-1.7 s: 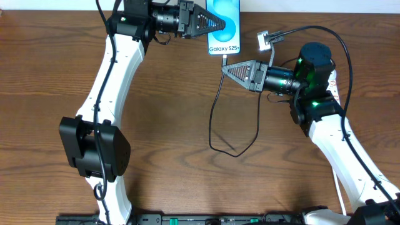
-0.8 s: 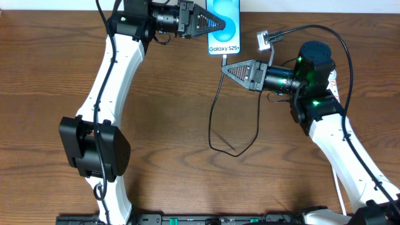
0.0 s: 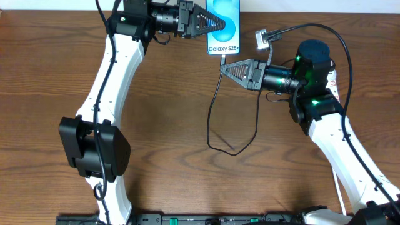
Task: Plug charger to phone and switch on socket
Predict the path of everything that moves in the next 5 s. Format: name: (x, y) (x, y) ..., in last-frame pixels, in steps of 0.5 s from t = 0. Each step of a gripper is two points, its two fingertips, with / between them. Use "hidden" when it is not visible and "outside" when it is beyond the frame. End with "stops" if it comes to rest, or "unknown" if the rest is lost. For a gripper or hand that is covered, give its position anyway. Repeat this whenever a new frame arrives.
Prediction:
Galaxy smartphone: (223, 22) (223, 22) (223, 22) (222, 29) (210, 50) (215, 68) (220, 85) (223, 97) (224, 100) (225, 102) (226, 106)
black charger cable: (248, 103) (250, 103) (250, 103) (250, 105) (249, 114) (254, 121) (259, 128) (263, 132) (264, 134) (265, 136) (266, 137)
robot's left gripper: (224, 24)/(224, 24) (224, 24)/(224, 24) (223, 24)/(223, 24) (225, 25)/(225, 25) (207, 58)/(208, 57) (212, 90)/(212, 90) (218, 94)/(219, 94) (224, 100)/(225, 100) (225, 105)/(226, 104) (226, 106)/(226, 106) (227, 109)/(227, 109)
robot's right gripper: (221, 69)/(221, 69) (223, 67)/(223, 67) (223, 66)/(223, 66) (221, 62)/(229, 64) (226, 81)/(243, 89) (241, 95)/(266, 105) stops

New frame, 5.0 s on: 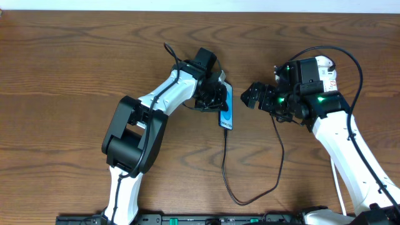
robot's left gripper: (227, 109)/(227, 109) (226, 109)/(228, 109) (223, 109)/(229, 108) (218, 109)/(226, 108) (206, 111)/(218, 111) (152, 69)/(181, 67) (148, 71)/(177, 68) stops
robot's right gripper: (242, 97)/(268, 107) (242, 97)/(268, 107) (242, 97)/(268, 107) (243, 97)/(268, 108) (248, 102)/(274, 113) (302, 76)/(334, 90) (360, 67)/(386, 91) (349, 78)/(365, 102) (343, 79)/(358, 103) (339, 80)/(354, 104) (337, 80)/(351, 103)

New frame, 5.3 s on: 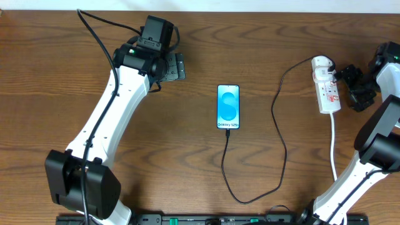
robot's right gripper: (336, 80)/(351, 104) (333, 81)/(349, 104) (334, 84)/(351, 109) (323, 86)/(353, 108) (304, 128)/(339, 142) (303, 138)/(338, 152) (300, 136)/(337, 141) (291, 130)/(327, 128) (287, 127)/(323, 123) (283, 129)/(318, 125) (284, 129)/(318, 126)

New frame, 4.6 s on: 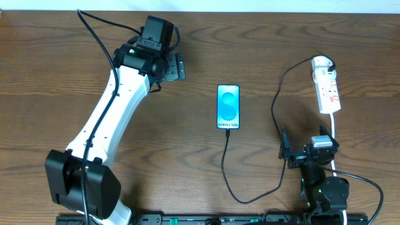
robot's left gripper: (147, 71)/(177, 69) (147, 71)/(177, 69) (147, 71)/(177, 69) (147, 72)/(177, 69) (140, 90)/(170, 89) (121, 105)/(152, 104) (121, 113)/(151, 119) (120, 122)/(151, 130) (116, 125)/(148, 132) (112, 125)/(145, 129) (106, 127)/(140, 128)

